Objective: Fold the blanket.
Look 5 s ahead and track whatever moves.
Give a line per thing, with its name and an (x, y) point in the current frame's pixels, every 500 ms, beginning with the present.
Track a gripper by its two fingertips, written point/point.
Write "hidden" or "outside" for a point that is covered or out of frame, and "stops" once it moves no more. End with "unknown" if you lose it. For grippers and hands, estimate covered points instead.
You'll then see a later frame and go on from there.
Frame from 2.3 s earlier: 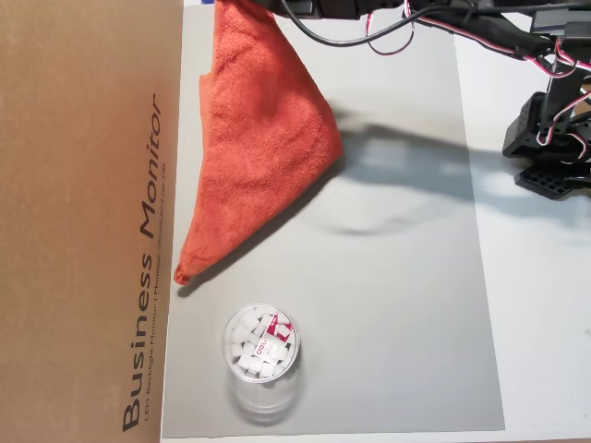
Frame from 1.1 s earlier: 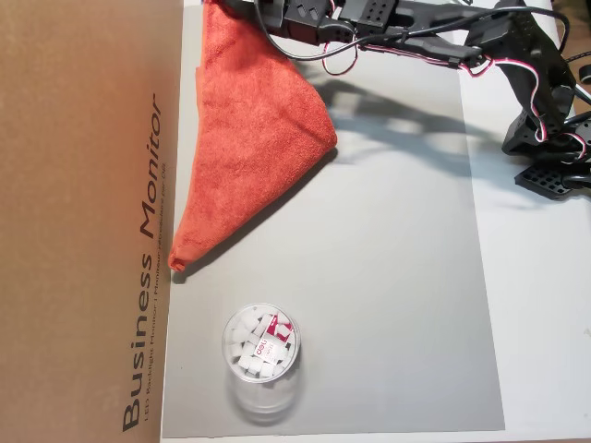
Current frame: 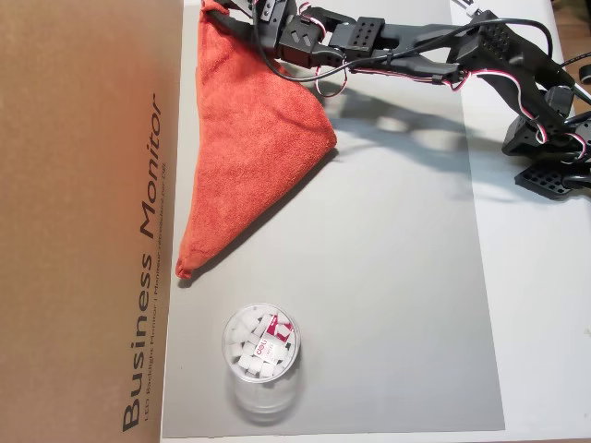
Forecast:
gripper: (207, 8)/(207, 8) (204, 35)/(204, 35) (201, 35)/(207, 18) (196, 53)/(202, 31) (205, 61)/(207, 52) (205, 65)/(206, 61) (228, 85)/(228, 83) (239, 112)/(239, 112) (250, 118)/(250, 118) (237, 91)/(237, 91) (251, 65)/(251, 64)

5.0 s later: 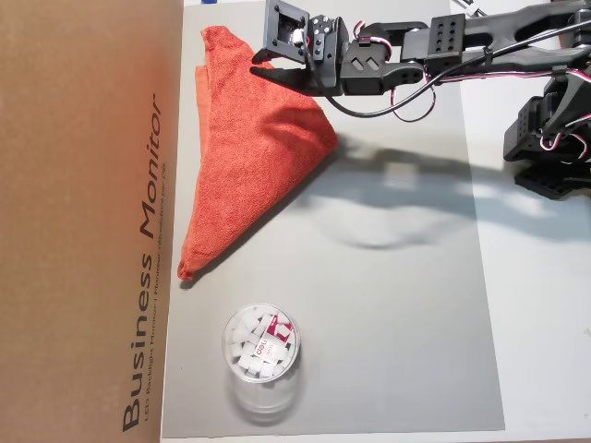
gripper: (251, 65)/(251, 64) (273, 62)/(273, 61) (304, 65)/(304, 64) (339, 86)/(339, 86) (373, 113)/(373, 112) (396, 122)/(395, 121) (405, 130)/(405, 130) (409, 138)/(409, 137) (407, 144)/(407, 144) (407, 150)/(407, 150) (411, 153)/(411, 152)

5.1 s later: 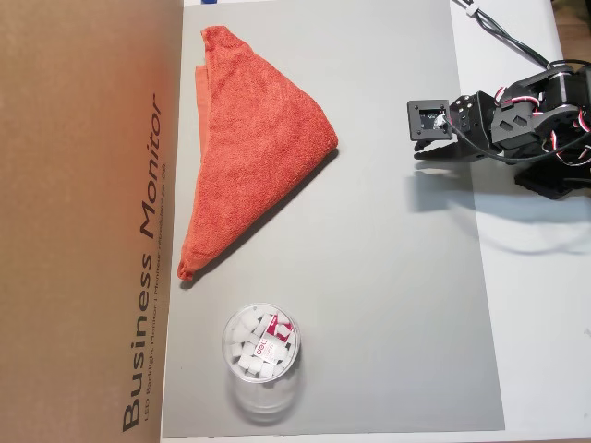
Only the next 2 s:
gripper: (415, 155)/(415, 154) (431, 161)/(431, 160) stops

